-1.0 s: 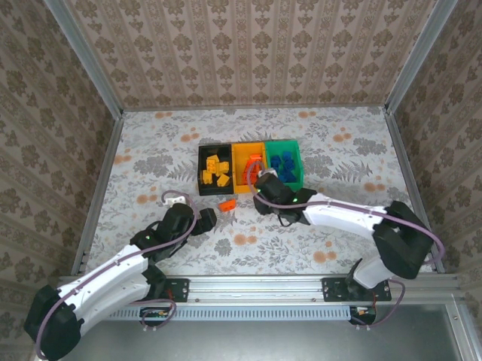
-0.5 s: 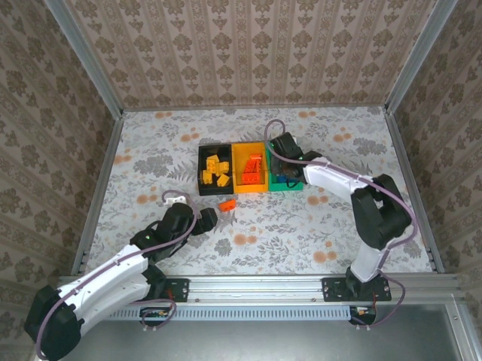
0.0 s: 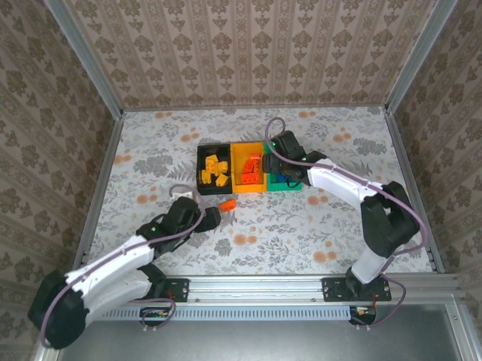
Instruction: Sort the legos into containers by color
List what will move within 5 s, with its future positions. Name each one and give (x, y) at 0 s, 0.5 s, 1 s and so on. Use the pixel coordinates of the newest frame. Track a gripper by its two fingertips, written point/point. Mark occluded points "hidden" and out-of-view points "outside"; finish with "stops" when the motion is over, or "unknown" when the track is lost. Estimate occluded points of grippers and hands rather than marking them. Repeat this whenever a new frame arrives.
orange lego brick: (227, 205) hidden hidden hidden hidden hidden (242, 162) stops
robot's left gripper: (191, 217)/(215, 213) (215, 204)/(240, 210) (225, 206)/(235, 210) (228, 209)/(234, 211) (236, 190)/(241, 192) (242, 160)/(248, 161) (228, 150)/(254, 152) (176, 166)/(205, 165) (133, 174)/(160, 170) (142, 173)/(169, 172) (140, 173)/(166, 171)
robot's right gripper: (268, 163)/(287, 163) (272, 172)/(292, 172) (274, 169)/(294, 170) (277, 169)/(297, 170) (283, 177)/(303, 178) (285, 180)/(305, 181) (285, 177)/(307, 179) (295, 173)/(322, 179) (308, 169)/(336, 178) (328, 160)/(356, 171) (338, 167)/(365, 173)

